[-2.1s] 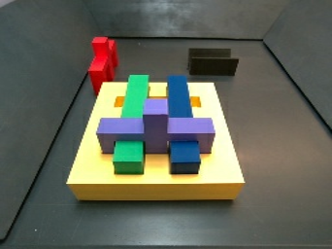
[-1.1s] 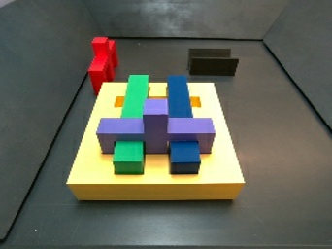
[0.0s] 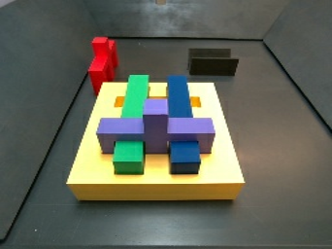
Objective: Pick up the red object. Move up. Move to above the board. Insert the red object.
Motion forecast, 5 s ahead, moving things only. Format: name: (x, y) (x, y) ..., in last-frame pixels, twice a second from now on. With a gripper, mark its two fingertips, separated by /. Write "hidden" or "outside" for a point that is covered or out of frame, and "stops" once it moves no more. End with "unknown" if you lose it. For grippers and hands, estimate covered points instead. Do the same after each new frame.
red three-legged block: (103, 63) (103, 63) (103, 63) (103, 63) (103, 63) (103, 63) (103, 63) (104, 63) (106, 61) (107, 60) (105, 56)
white robot gripper: (161, 4)/(167, 0) (155, 7)/(162, 0) (139, 22)/(148, 7) (116, 42)/(127, 25) (107, 51)/(116, 34) (99, 57)/(109, 39) (97, 59)/(106, 43) (100, 55)/(104, 45) (102, 53)/(106, 45) (103, 53)/(107, 44) (101, 47)/(104, 39)

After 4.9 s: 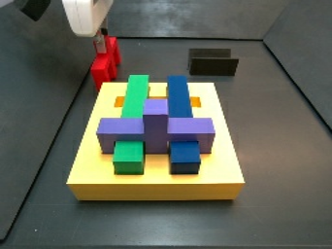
red three-legged block: (106, 61) (100, 34) (98, 0) (127, 0) (164, 0) (163, 0) (159, 0) (160, 5) (160, 9) (165, 41) (161, 66)
white robot gripper: (102, 53)/(105, 44) (98, 31)/(102, 23) outside outside outside outside outside outside outside (181, 33)/(153, 33) (174, 51)/(148, 51)

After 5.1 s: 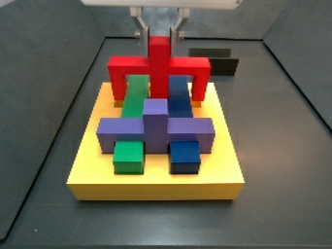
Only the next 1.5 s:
red three-legged block: (159, 70) (158, 79) (158, 81) (157, 89)
white robot gripper: (172, 56)/(147, 56) (171, 66)/(146, 66) (171, 68)/(146, 67) (170, 78)/(146, 77)

